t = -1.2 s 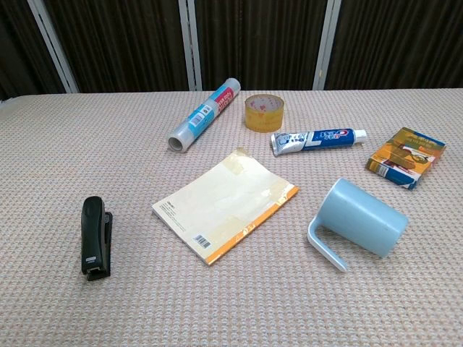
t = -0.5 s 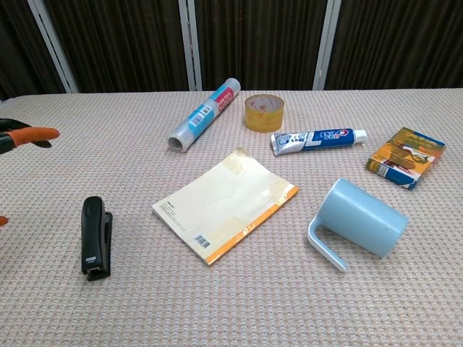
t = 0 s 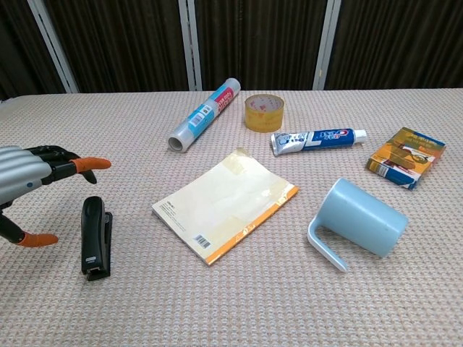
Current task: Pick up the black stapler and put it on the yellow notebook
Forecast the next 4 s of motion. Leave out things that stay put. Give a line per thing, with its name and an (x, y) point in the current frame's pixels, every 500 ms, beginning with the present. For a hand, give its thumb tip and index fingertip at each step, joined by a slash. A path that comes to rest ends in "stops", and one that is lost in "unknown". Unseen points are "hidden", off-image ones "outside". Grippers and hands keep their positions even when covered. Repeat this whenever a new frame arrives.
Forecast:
black stapler: (96, 238) (100, 238) (93, 230) (104, 213) (154, 196) (195, 194) (203, 195) stops
silver robot hand with orange fingertips: (56, 239)/(110, 164) (88, 252)/(142, 184) (96, 244)/(127, 200) (114, 224)/(125, 198) (163, 205)/(172, 180) (208, 202)/(221, 174) (222, 199)/(249, 157) (218, 192)/(258, 111) (0, 177)/(22, 95)

